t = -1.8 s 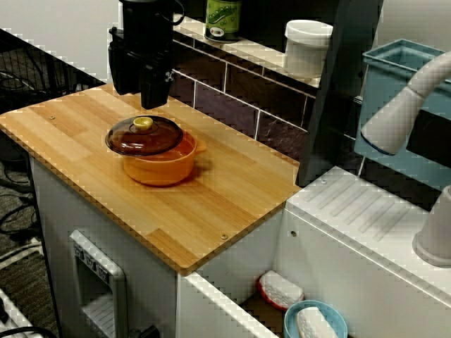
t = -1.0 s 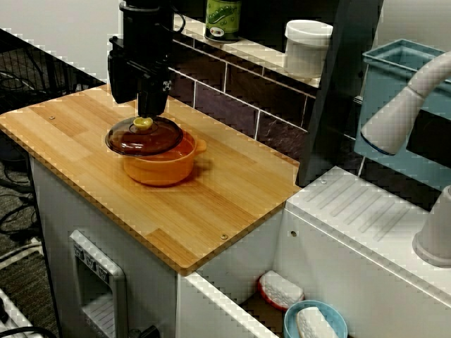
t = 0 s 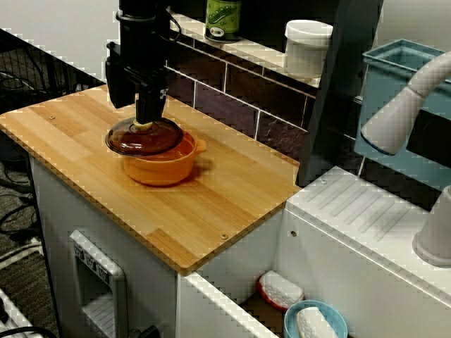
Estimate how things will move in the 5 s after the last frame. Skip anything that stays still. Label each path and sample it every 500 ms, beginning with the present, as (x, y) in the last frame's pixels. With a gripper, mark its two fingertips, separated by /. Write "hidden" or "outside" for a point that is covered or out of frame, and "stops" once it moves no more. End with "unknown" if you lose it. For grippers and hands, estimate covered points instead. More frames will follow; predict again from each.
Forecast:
brown transparent lid with yellow knob: (144, 136) (144, 136) (144, 136) (144, 136) (144, 136) (143, 136) (140, 137) (135, 137) (131, 137) (125, 137) (124, 137)
black robot gripper: (122, 106)/(148, 122) (123, 105)/(149, 121) (124, 106)/(149, 122) (127, 113)/(152, 129) (129, 117)/(154, 132) (134, 120)/(147, 129) (129, 122)/(141, 129) (124, 123)/(135, 130) (119, 123)/(130, 130) (111, 120)/(124, 127) (104, 116)/(121, 125)

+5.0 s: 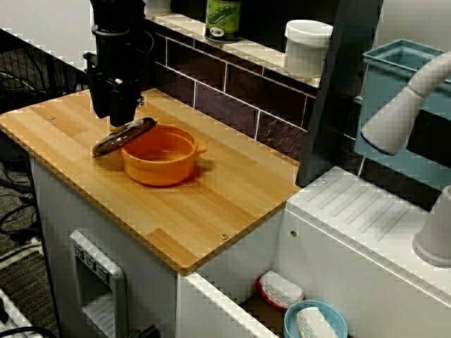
black robot gripper: (104, 116)/(121, 125) (91, 104)/(112, 113) (87, 106)/(107, 111) (86, 109)/(105, 110) (92, 106)/(108, 103) (94, 114)/(110, 110) (96, 127)/(113, 122) (97, 131)/(115, 126) (101, 126)/(118, 120) (104, 123)/(122, 117) (106, 127)/(124, 122)

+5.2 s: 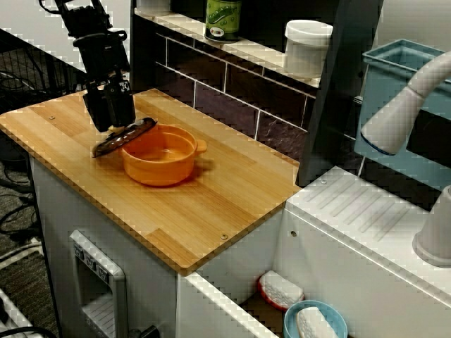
brown transparent lid with yellow knob: (124, 137) (128, 138) (125, 138) (125, 130) (133, 124) (151, 126) (163, 123) (161, 132) (159, 141) (159, 145) (159, 145)
black robot gripper: (107, 130)/(125, 124) (108, 134)/(123, 129) (109, 134)/(119, 130) (107, 125)/(118, 121) (116, 117)/(127, 118) (133, 117)/(145, 123) (147, 111)/(159, 118) (147, 121)/(158, 128) (147, 130)/(157, 138) (147, 129)/(162, 143) (144, 125)/(161, 143)

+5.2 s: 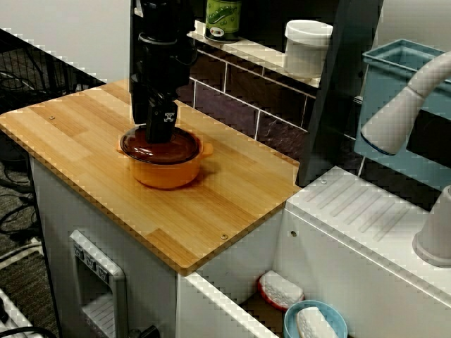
black robot gripper: (143, 124)/(160, 142) (144, 123)/(161, 141) (149, 122)/(165, 139) (154, 127)/(165, 135) (151, 128)/(163, 138) (146, 127)/(161, 140) (143, 125)/(161, 140) (148, 124)/(167, 140) (154, 124)/(172, 140) (158, 126)/(173, 140) (160, 127)/(173, 140)

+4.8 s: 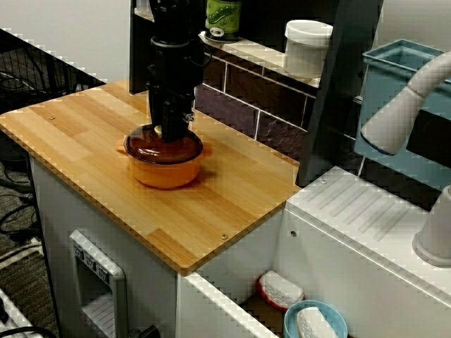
brown transparent lid with yellow knob: (163, 144) (160, 143) (156, 142) (154, 135) (153, 136) (152, 137) (150, 139) (150, 138) (151, 137) (154, 135) (155, 139)
orange pot: (164, 157) (162, 156) (158, 155) (156, 154) stops
black robot gripper: (160, 127)/(173, 140) (157, 126)/(170, 139) (153, 124)/(166, 138) (151, 117)/(165, 131) (150, 118)/(163, 132) (149, 119)/(162, 134) (148, 122)/(161, 136) (148, 121)/(161, 135) (148, 119)/(161, 133) (150, 116)/(164, 131) (148, 116)/(168, 132)

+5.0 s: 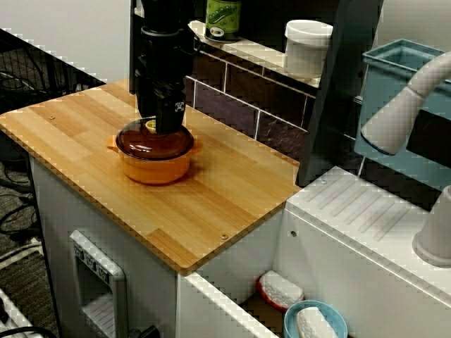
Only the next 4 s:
black robot gripper: (148, 116)/(168, 132) (143, 113)/(162, 129) (123, 98)/(136, 111) (110, 89)/(110, 104) (111, 106)/(94, 121) (117, 109)/(100, 122) (116, 112)/(108, 116) (114, 112)/(109, 115) (112, 111)/(106, 117)

